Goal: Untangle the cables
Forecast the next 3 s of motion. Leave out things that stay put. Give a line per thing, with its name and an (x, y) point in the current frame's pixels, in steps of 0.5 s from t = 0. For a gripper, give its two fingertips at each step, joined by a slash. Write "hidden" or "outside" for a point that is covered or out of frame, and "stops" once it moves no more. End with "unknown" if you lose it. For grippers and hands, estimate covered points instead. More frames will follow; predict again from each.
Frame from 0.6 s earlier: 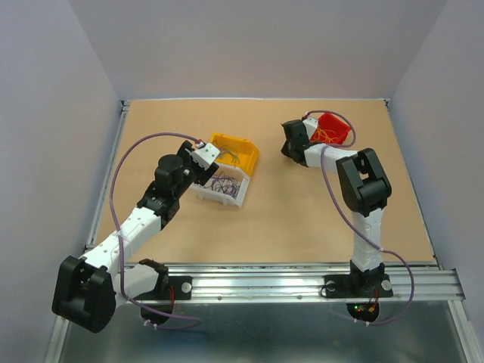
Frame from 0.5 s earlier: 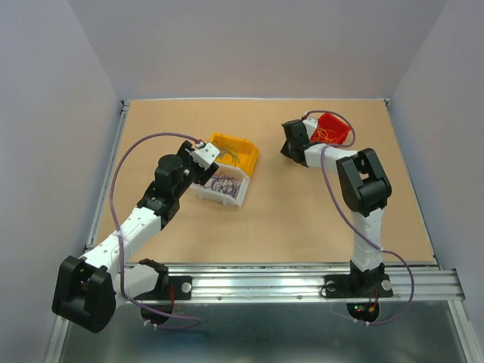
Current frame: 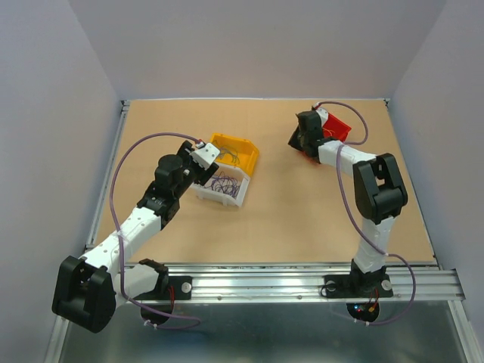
robot's left gripper: (195, 149)/(211, 163) (195, 150)/(211, 164) (195, 151)/(211, 164) (195, 151)/(211, 164) (195, 151)/(211, 164) (176, 143)/(200, 157) (170, 143)/(197, 153)
robot's right gripper: (294, 140)/(294, 140) (309, 135)/(309, 135) (319, 141)/(319, 141) (324, 137)/(325, 138) (325, 126)/(337, 134) (321, 146)/(343, 153) (331, 146)/(354, 149)

